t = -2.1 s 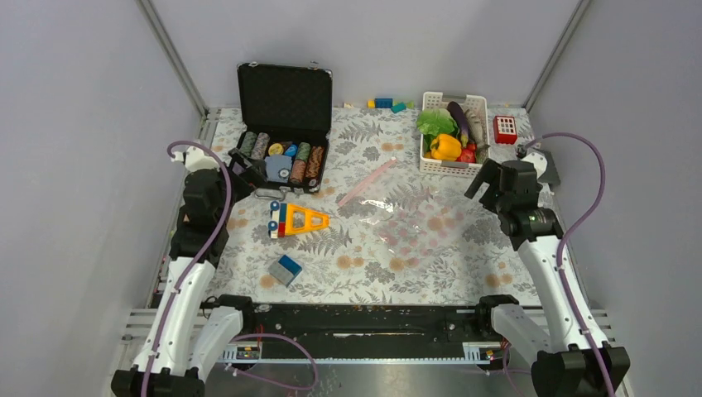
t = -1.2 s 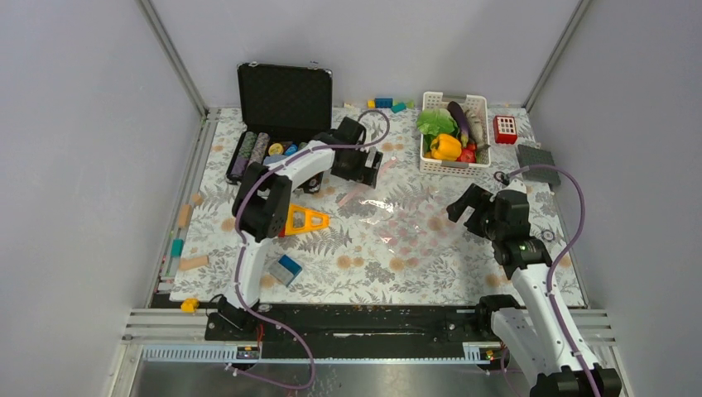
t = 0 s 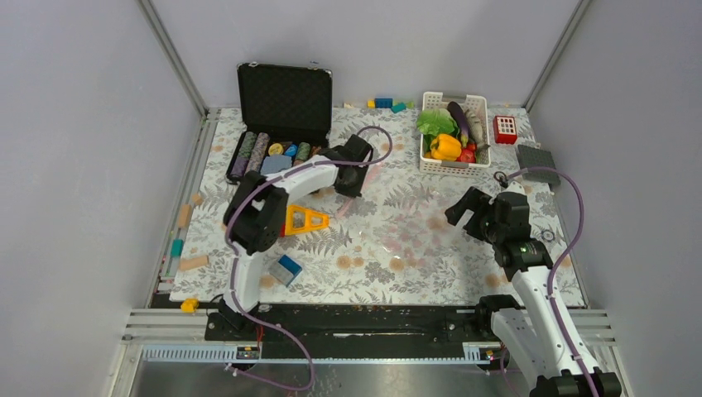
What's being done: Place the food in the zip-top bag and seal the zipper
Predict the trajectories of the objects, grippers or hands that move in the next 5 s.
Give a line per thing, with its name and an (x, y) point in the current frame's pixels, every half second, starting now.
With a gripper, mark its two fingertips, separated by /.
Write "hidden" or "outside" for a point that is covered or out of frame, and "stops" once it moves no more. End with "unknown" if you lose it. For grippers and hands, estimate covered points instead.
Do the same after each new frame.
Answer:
clear zip-top bag: (397, 215) (363, 187) (364, 194) (375, 210) (386, 226) (392, 228) (392, 229) (392, 228) (376, 220) (354, 211) (346, 195)
robot's left gripper: (353, 196)/(354, 196) (330, 183)/(331, 183) (352, 202)/(352, 202) (359, 207)/(360, 208) (364, 210)/(365, 211) (328, 194)/(357, 207) (333, 210)/(365, 218) (341, 208)/(371, 218) (354, 218)/(379, 227) (327, 195)/(327, 195) (313, 191)/(313, 191)
robot's right gripper: (447, 211)/(472, 224) (423, 211)/(445, 217) (376, 190)/(401, 191) (358, 180)/(388, 180) (378, 185)/(381, 185) (378, 194)/(378, 194) (378, 200)/(378, 200) (381, 197)/(381, 197) (382, 196)/(382, 196) (382, 205)/(382, 205) (381, 203)/(383, 203)

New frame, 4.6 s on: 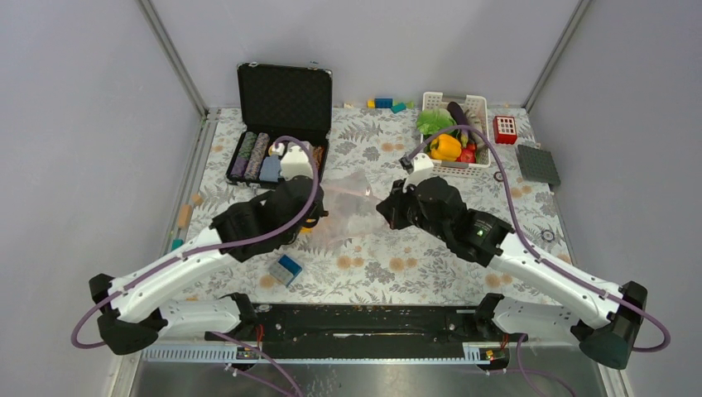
clear zip-top bag: (348, 208) (346, 190) (344, 172) (334, 152) (288, 122) (336, 171) (342, 175) (346, 184) (346, 194) (344, 201) (350, 205)
yellow bell pepper: (445, 147) (445, 147) (445, 147) (445, 147) (445, 147) (445, 147) (445, 147) (419, 154) (390, 172) (381, 201) (385, 207)
robot's left gripper: (319, 190)/(319, 190) (318, 189)/(318, 189) (343, 169)/(343, 169) (319, 130)/(320, 130) (263, 119)/(264, 119) (339, 153)/(339, 153) (354, 158)/(354, 158) (362, 165)/(363, 165) (364, 174)/(365, 174) (363, 173)/(364, 173) (376, 186)/(377, 186)
robot's right gripper: (379, 206)/(379, 206) (381, 205)/(396, 202) (425, 160)/(458, 165) (444, 136)/(472, 148) (438, 128)/(465, 140) (435, 143)/(461, 153) (435, 145)/(456, 154) (433, 135)/(457, 145) (378, 167)/(396, 167) (370, 208)/(391, 207) (374, 206)/(397, 205)

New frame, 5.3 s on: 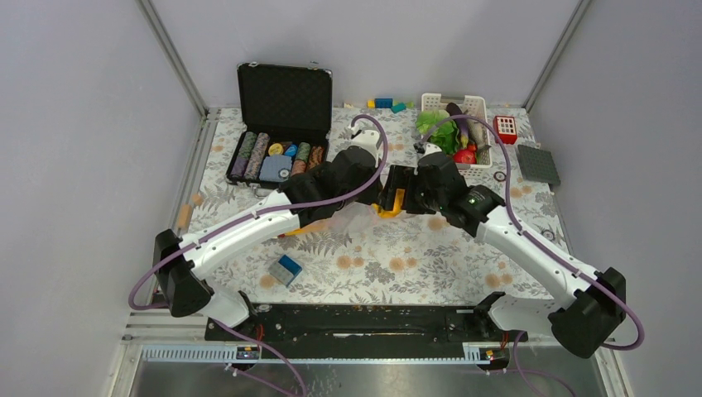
clear zip-top bag: (351, 206) (367, 189) (379, 177) (379, 182) (379, 188) (379, 193) (379, 194) (379, 195) (375, 197) stops
yellow bell pepper: (388, 203) (378, 195) (370, 190) (374, 198) (378, 205) (382, 212) (383, 212) (384, 213) (381, 212) (379, 212) (376, 210)
purple eggplant: (460, 121) (460, 121) (460, 121) (460, 121) (460, 121) (460, 120) (460, 119) (455, 120) (423, 130) (391, 141) (380, 168)
red tomato: (465, 155) (465, 155) (465, 155) (465, 155) (465, 155) (464, 155) (458, 158) (452, 161) stops
robot's left gripper: (380, 186)/(381, 186) (372, 179)/(373, 179) (367, 142)/(367, 142) (364, 162)/(364, 162) (364, 170)/(364, 170) (368, 175)/(368, 175) (371, 177)/(371, 177) (370, 178)/(371, 178) (370, 173)/(370, 173) (370, 178)/(370, 178) (366, 178)/(367, 178)
robot's right gripper: (378, 201)/(406, 203) (389, 176)/(419, 174) (444, 136)/(476, 147) (455, 120)/(482, 132) (456, 109)/(472, 117) (453, 122)/(466, 129) (442, 139)/(451, 145) (452, 129)/(461, 135) (438, 120)/(449, 123) (381, 153)/(391, 152) (377, 164)/(394, 160)

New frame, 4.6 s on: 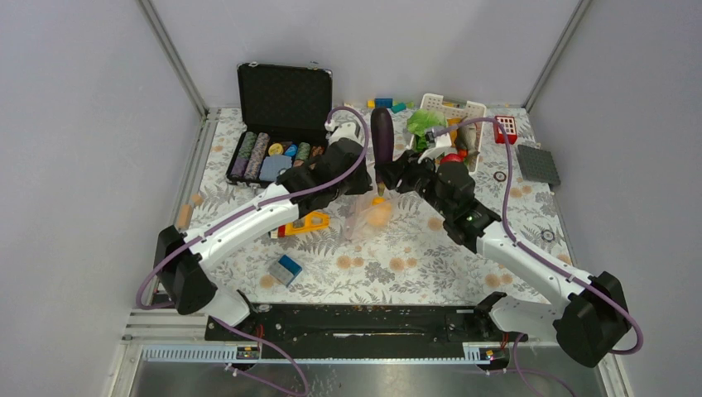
purple eggplant: (382, 144) (380, 177) (377, 202) (374, 198) (372, 197) hidden hidden hidden hidden hidden hidden
green lettuce: (426, 130) (426, 130) (426, 130) (426, 130) (426, 132) (424, 135) (421, 139) (418, 142) (415, 145) (412, 149) (409, 152)
robot's left gripper: (369, 179)/(369, 179) (366, 178)/(367, 178) (364, 177)/(364, 177) (356, 172)/(357, 172) (355, 172)/(355, 172) (355, 172)/(355, 172) (356, 173)/(356, 173) (356, 173)/(357, 173) (358, 173)/(358, 173) (363, 172)/(363, 172) (373, 166)/(373, 166)
robot's right gripper: (377, 165)/(387, 163) (376, 164)/(395, 160) (379, 161)/(406, 158) (415, 131)/(444, 141) (428, 115)/(450, 130) (423, 129)/(442, 143) (427, 134)/(431, 138) (448, 127)/(448, 127) (457, 113)/(457, 113) (416, 126)/(416, 126) (397, 148)/(397, 148)

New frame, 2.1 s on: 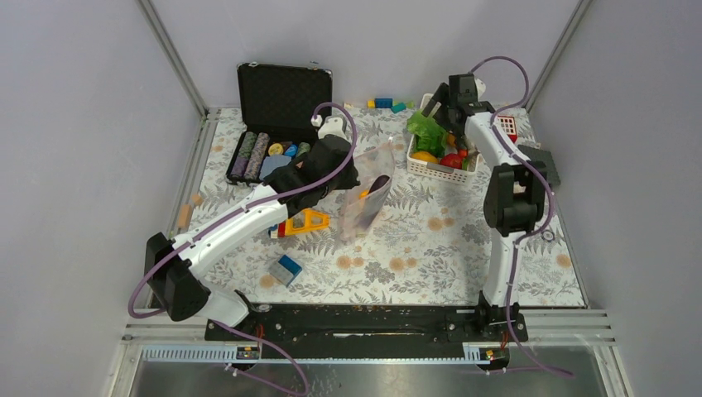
clear zip-top bag: (365, 191) (364, 193) (363, 195) (362, 197) (360, 199) (359, 201) (358, 203) (357, 205) (356, 207) stops
green lettuce: (427, 133) (424, 136) (421, 139) (418, 143) (415, 146) (412, 149) (409, 153) (406, 156) (403, 159) (400, 163) (397, 166)
robot's left gripper: (355, 172)/(355, 172) (355, 172)/(355, 172) (356, 173)/(356, 173) (356, 173)/(357, 173) (359, 174)/(359, 174) (367, 171)/(367, 171) (372, 164)/(372, 164) (371, 165)/(371, 165) (376, 171)/(376, 171) (366, 175)/(366, 175) (361, 176)/(361, 176)
robot's right gripper: (426, 115)/(447, 129) (422, 129)/(440, 142) (430, 136)/(431, 138) (453, 120)/(453, 120) (451, 115)/(451, 115) (406, 133)/(406, 133) (401, 149)/(401, 149) (405, 170)/(405, 170) (394, 164)/(394, 164) (380, 181)/(380, 181) (385, 198)/(386, 198)

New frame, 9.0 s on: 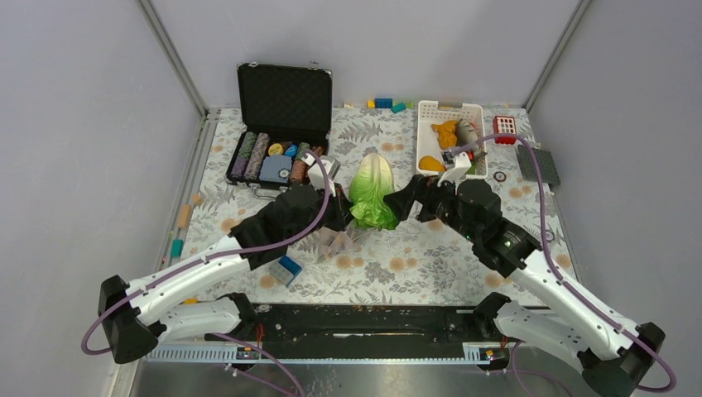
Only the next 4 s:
clear zip-top bag: (343, 227) (345, 227) (347, 228) (349, 227) (359, 211) (391, 179) (388, 192) (383, 204) (373, 209)
yellow bell pepper: hidden hidden hidden (338, 232) (347, 215) (389, 173) hidden (393, 194) hidden
purple eggplant: hidden hidden hidden (358, 236) (365, 223) (393, 191) hidden hidden hidden
green lettuce: (373, 193) (378, 193) (384, 192) (396, 191) (427, 194) (448, 210) (419, 221) (397, 230) (394, 225)
robot's left gripper: (360, 207)/(360, 207) (362, 217)/(363, 217) (355, 205)/(366, 210) (357, 211)/(361, 213) (360, 191)/(361, 191) (387, 151)/(387, 151) (387, 170)/(387, 171) (383, 187)/(383, 187) (384, 198)/(385, 198)
robot's right gripper: (385, 196)/(410, 193) (361, 207)/(374, 197) (379, 200)/(381, 200) (390, 192)/(395, 191) (435, 191)/(442, 190) (453, 213)/(461, 212) (416, 229)/(423, 228) (393, 222)/(396, 227) (394, 213)/(397, 219)

